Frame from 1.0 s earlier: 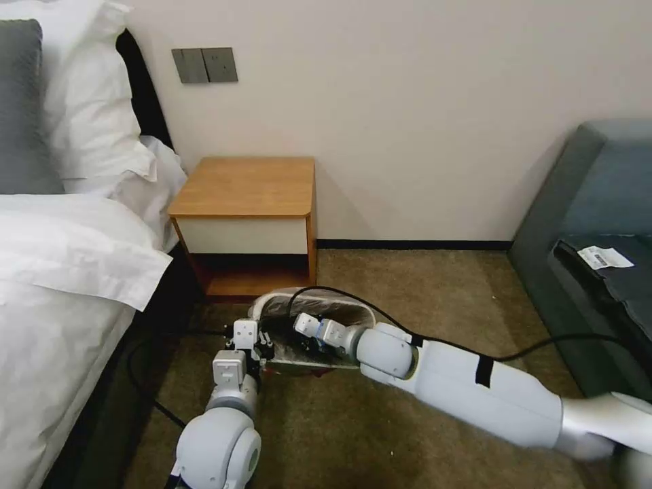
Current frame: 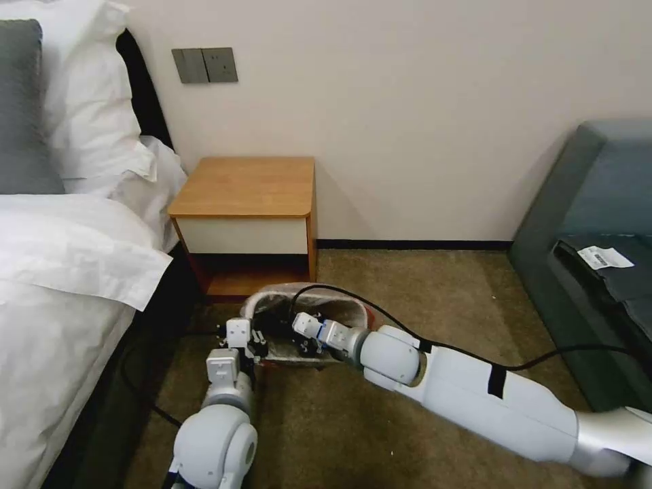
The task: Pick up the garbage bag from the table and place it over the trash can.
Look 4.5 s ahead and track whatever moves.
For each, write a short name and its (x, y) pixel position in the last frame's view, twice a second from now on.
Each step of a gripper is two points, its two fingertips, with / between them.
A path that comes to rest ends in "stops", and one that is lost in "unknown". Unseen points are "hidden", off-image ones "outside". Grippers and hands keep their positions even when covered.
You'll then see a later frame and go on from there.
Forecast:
light green trash can: (306, 328) (305, 332) (317, 354) (324, 366) (324, 366) (318, 356) stops
clear garbage bag with red drawstring: (306, 325) (305, 329) (317, 351) (324, 363) (324, 362) (317, 349) (315, 345) stops
robot's left gripper: (253, 317)/(255, 317) (250, 323)/(252, 323) (265, 355)/(266, 355) (274, 364)/(275, 364) (271, 363)/(283, 361) (260, 364)/(292, 357) (253, 362)/(294, 355) (254, 344)/(296, 339) (234, 318)/(278, 312) (206, 285)/(252, 286)
robot's right gripper: (289, 325)/(289, 325) (315, 303)/(314, 304) (364, 258)/(340, 279) (366, 258)/(325, 288) (360, 264)/(319, 295) (357, 266)/(316, 297) (355, 265)/(314, 294) (355, 262)/(314, 291) (356, 262)/(314, 290) (396, 275)/(348, 281)

